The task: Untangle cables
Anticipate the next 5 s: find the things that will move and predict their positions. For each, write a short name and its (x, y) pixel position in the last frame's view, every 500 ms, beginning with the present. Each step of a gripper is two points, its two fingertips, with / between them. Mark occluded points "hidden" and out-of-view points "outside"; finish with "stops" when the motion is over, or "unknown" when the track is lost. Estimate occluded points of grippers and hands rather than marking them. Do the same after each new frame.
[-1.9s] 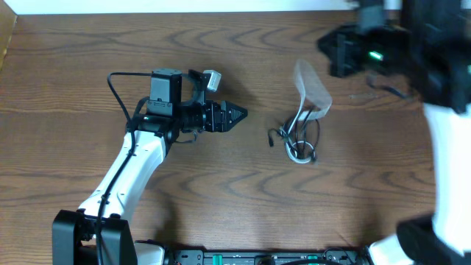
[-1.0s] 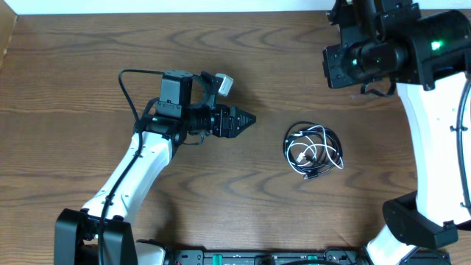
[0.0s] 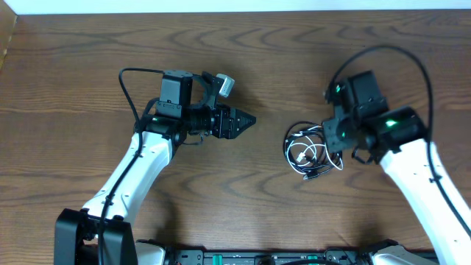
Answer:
black cable: (313, 148) (313, 148) (311, 148) (309, 139) (301, 114) (302, 113) (303, 112) (308, 134) (313, 142) (320, 141) (325, 135)
white cable: (311, 150) (311, 150) (309, 148) (310, 134) (313, 108) (314, 106) (315, 105) (315, 125) (322, 130) (330, 132) (331, 124)
robot's left gripper: (239, 113)/(255, 119) (239, 114)/(255, 120) (240, 119)/(256, 125) (256, 125)/(271, 135) (270, 128)/(286, 141) (274, 123)/(291, 137) (277, 108)/(296, 123) (280, 98)/(297, 112) (287, 122)/(306, 139) (292, 131)/(309, 148) (294, 123)/(311, 140)
robot's right gripper: (326, 136)/(341, 132) (320, 157)/(334, 155) (323, 151)/(323, 151) (326, 89)/(326, 89) (335, 48)/(335, 48) (327, 65)/(327, 65) (319, 89)/(319, 89) (324, 101)/(324, 101) (335, 92)/(335, 92) (343, 75)/(343, 75) (346, 75)/(346, 75)

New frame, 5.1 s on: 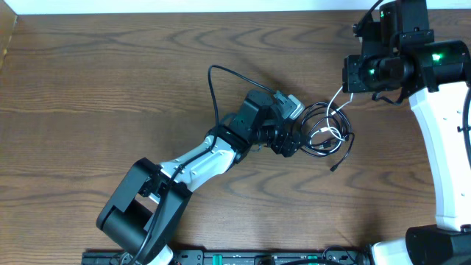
black cable: (326, 133) (326, 133) (326, 134) (324, 135) (288, 119) (244, 100) (219, 105) (210, 107) (206, 115) (214, 116) (227, 113)
white cable: (331, 122) (330, 123) (329, 124) (328, 125) (314, 109) (316, 94) (335, 100) (343, 104) (351, 109) (334, 104) (329, 110)
robot's left gripper: (292, 120)/(311, 137) (293, 118)/(311, 135) (306, 125)/(318, 138) (303, 130)/(304, 131) (245, 95)/(246, 96) (186, 86)/(187, 86) (158, 86)/(159, 86) (116, 92)/(117, 91) (99, 96)/(100, 96) (137, 95)/(138, 95) (209, 96)/(209, 96)
robot's right gripper: (346, 76)/(346, 76) (340, 77)/(340, 77) (338, 79)/(338, 79) (337, 81)/(337, 81) (346, 80)/(346, 80) (399, 82)/(399, 82) (429, 94)/(429, 94) (457, 106)/(457, 106) (450, 102)/(450, 102) (399, 83)/(399, 83) (403, 89)/(409, 90)

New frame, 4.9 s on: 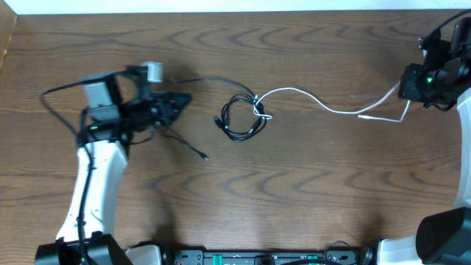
black cable: (224, 115) (235, 108) (235, 108) (235, 109) (235, 111) (235, 111) (235, 112) (235, 112) (234, 112) (248, 118) (265, 125)
white cable: (333, 107) (315, 122) (315, 122) (315, 122) (315, 122) (315, 122) (315, 122) (315, 122) (315, 122) (320, 124) (327, 125)
robot's left gripper: (195, 96)/(196, 96) (233, 95)/(234, 95) (230, 93)/(231, 93) (226, 96)/(227, 96) (217, 104)/(218, 104) (212, 107)/(213, 107) (211, 110)/(213, 110) stops
robot's right gripper: (403, 87)/(404, 88) (371, 83)/(388, 84) (297, 101)/(312, 95) (270, 119)/(282, 111) (260, 119)/(270, 111) (257, 121)/(267, 112) (263, 118)/(263, 118) (266, 123)/(272, 119) (261, 126)/(269, 120) (265, 122)/(265, 122) (296, 75)/(296, 75)

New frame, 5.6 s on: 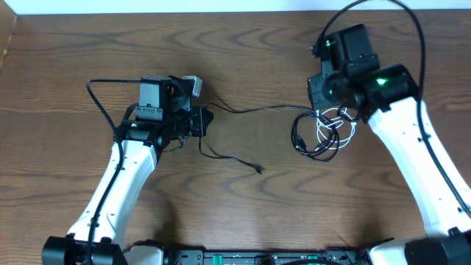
black cable: (286, 134) (286, 134) (286, 134) (286, 134) (284, 134) (274, 133) (268, 135) (268, 139) stops
white cable: (335, 127) (335, 129) (335, 129) (335, 129) (332, 128) (315, 122) (301, 116) (289, 108) (286, 109) (294, 110) (294, 108)
robot's left gripper: (211, 115)/(212, 115) (209, 116)/(210, 116) (209, 117)/(210, 117) (208, 122)/(209, 122) stops
robot's right gripper: (317, 89)/(322, 88) (318, 110)/(331, 111) (325, 122)/(338, 127) (326, 126)/(336, 132) (336, 120)/(346, 126) (325, 120)/(325, 120) (278, 81)/(278, 81) (279, 74)/(279, 74) (318, 101)/(318, 101) (381, 120)/(381, 120) (375, 109)/(408, 121)

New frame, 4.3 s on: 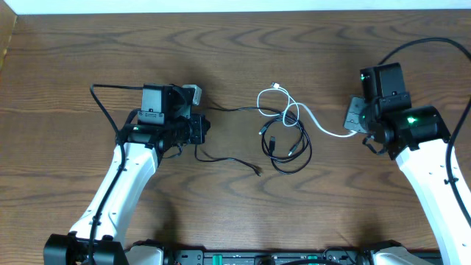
white cable: (294, 111) (294, 109) (294, 107) (294, 107) (294, 106) (292, 103) (295, 87) (318, 68) (368, 61) (426, 75) (460, 155)
robot's right gripper: (363, 113)/(363, 113) (387, 116)/(414, 130) (340, 112)/(374, 113) (312, 114)/(341, 105) (299, 112)/(322, 101) (301, 108)/(301, 108) (303, 61)/(303, 61) (341, 15)/(341, 15) outside outside outside

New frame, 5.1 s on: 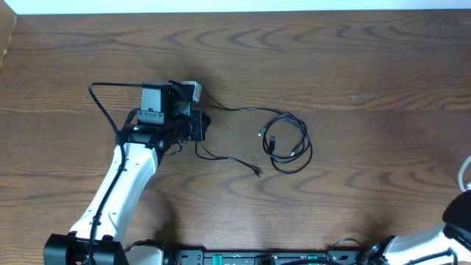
robot's right gripper: outside outside outside outside outside outside outside outside outside outside (463, 87)/outside

